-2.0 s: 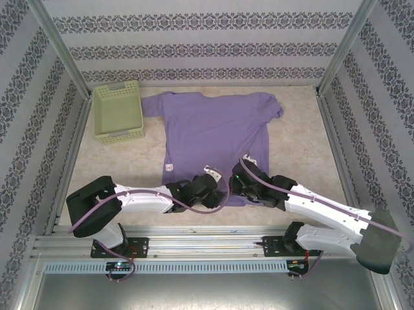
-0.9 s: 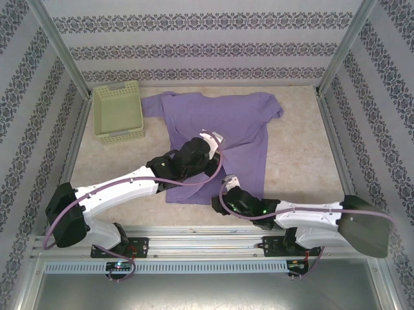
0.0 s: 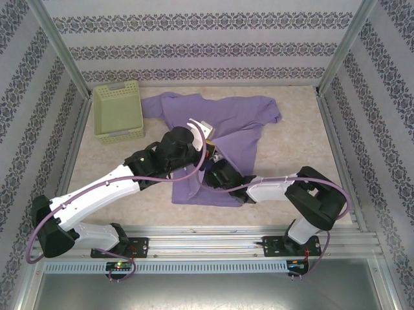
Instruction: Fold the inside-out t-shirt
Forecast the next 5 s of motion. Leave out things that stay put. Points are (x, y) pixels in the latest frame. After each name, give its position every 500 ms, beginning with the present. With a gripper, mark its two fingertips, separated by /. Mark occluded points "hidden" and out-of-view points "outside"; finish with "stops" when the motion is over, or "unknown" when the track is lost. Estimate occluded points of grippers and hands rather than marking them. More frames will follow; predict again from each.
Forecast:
purple t-shirt: (215, 144) (215, 146) (217, 144) (214, 145) (212, 146) (211, 153) (213, 159) (218, 164) (222, 169) (213, 168) (205, 168)
robot's left gripper: (213, 145)/(213, 145) (215, 129)/(215, 129) (218, 121)/(218, 121) (215, 108)/(216, 108) (184, 91)/(184, 91) (168, 102)/(168, 102) (168, 122)/(168, 122) (161, 151)/(164, 151) (198, 141)/(215, 148) (218, 155)/(219, 155) (183, 141)/(183, 141)
robot's right gripper: (209, 172)/(222, 168) (212, 148)/(228, 148) (208, 138)/(227, 141) (212, 134)/(223, 136) (222, 149)/(222, 149) (211, 155)/(211, 155) (223, 141)/(223, 141) (254, 137)/(254, 137) (248, 150)/(248, 150) (246, 155)/(246, 155) (258, 161)/(258, 161)

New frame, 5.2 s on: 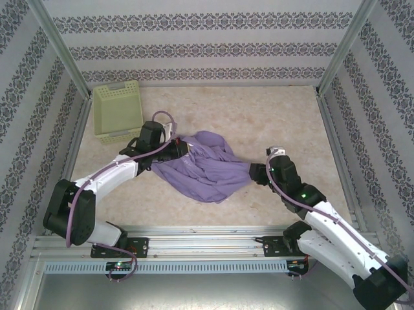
robot's left gripper: (188, 148)/(188, 148) (196, 152)/(197, 152) (190, 149)/(190, 149) (170, 154)/(174, 152) (183, 155)/(198, 156) (182, 167)/(195, 168) (181, 178)/(181, 178) (184, 178)/(184, 178) (183, 173)/(183, 173) (186, 116)/(186, 116) (199, 154)/(199, 154)
robot's right gripper: (253, 165)/(263, 166) (213, 168)/(230, 161) (218, 165)/(218, 165) (240, 173)/(240, 173) (228, 180)/(228, 180) (220, 189)/(220, 189) (213, 187)/(221, 183) (200, 175)/(209, 171) (207, 166)/(207, 166) (235, 128)/(235, 128) (240, 141)/(240, 141)

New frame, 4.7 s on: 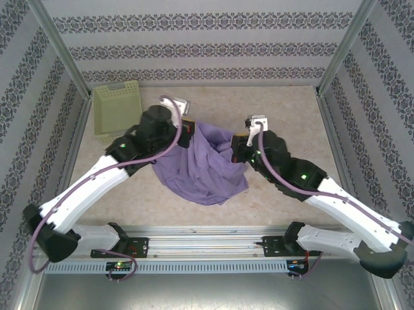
purple t-shirt: (201, 165) (203, 167) (201, 168) (202, 166) (203, 167) (204, 170) (205, 161) (204, 153) (202, 164) (201, 169) (200, 169)
robot's left gripper: (192, 123)/(193, 123) (204, 148)/(204, 148) (209, 131)/(209, 131) (210, 126)/(211, 126) (210, 122)/(220, 122) (197, 160)/(213, 165) (193, 154)/(193, 154) (189, 121)/(192, 122) (201, 159)/(211, 164) (210, 157)/(223, 162) (211, 162)/(211, 162)
robot's right gripper: (235, 136)/(235, 136) (242, 139)/(247, 140) (212, 164)/(227, 159) (206, 163)/(211, 161) (230, 145)/(230, 145) (238, 147)/(239, 147) (247, 147)/(248, 147) (250, 149)/(250, 149) (248, 172)/(248, 172) (248, 173)/(249, 173) (250, 175)/(250, 175)

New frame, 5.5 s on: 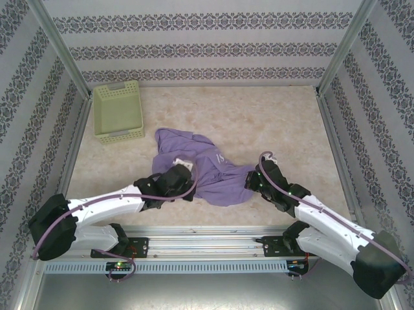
robot's left gripper: (194, 185)/(194, 185) (199, 176)/(207, 179) (207, 176)/(218, 183) (208, 176)/(209, 177) (199, 179)/(199, 179) (185, 189)/(185, 190) (180, 184)/(189, 188) (203, 187)/(213, 194) (203, 190)/(203, 191) (187, 195)/(187, 195) (192, 195)/(192, 195)
robot's right gripper: (249, 176)/(250, 176) (244, 179)/(244, 179) (245, 176)/(246, 176) (246, 178)/(246, 178) (252, 179)/(252, 179) (253, 181)/(253, 181) (246, 181)/(247, 181) (241, 176)/(241, 176) (247, 176)/(248, 176) (252, 180)/(254, 180) (227, 182)/(241, 180)

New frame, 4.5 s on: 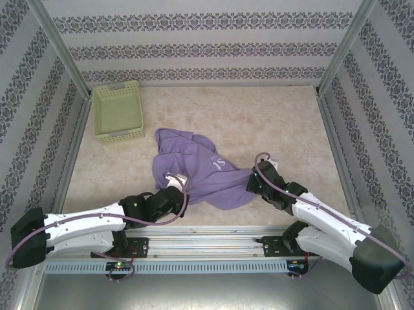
robot's left gripper: (187, 195)/(187, 195) (192, 195)/(192, 195) (192, 194)/(192, 194) (188, 195)/(189, 195) (189, 195)/(189, 195) (187, 197)/(187, 198) (194, 204)/(199, 207) (199, 188)/(208, 193) (199, 191)/(201, 191) (209, 196)/(209, 196) (212, 196)/(212, 196)
robot's right gripper: (252, 180)/(253, 180) (228, 182)/(242, 180) (202, 187)/(211, 183) (221, 173)/(221, 173) (199, 192)/(209, 186) (218, 173)/(218, 173) (226, 170)/(226, 170) (220, 174)/(220, 174) (222, 175)/(222, 175) (225, 179)/(237, 177) (216, 190)/(225, 189)

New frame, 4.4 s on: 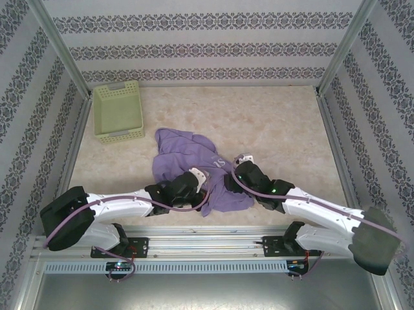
robot's left gripper: (208, 194)/(208, 194) (213, 197)/(213, 197) (210, 196)/(210, 196) (207, 192)/(207, 192) (211, 195)/(211, 195) (214, 195)/(214, 195) (213, 193)/(213, 193) (213, 191)/(213, 191) (211, 191)/(211, 191) (209, 189)/(209, 189) (218, 192)/(218, 192)
robot's right gripper: (227, 177)/(239, 176) (218, 190)/(228, 189) (219, 192)/(220, 192) (239, 199)/(240, 199) (241, 195)/(249, 195) (233, 197)/(241, 196) (234, 189)/(237, 189) (231, 193)/(238, 191) (238, 192)/(238, 192) (247, 194)/(247, 194) (251, 193)/(251, 193)

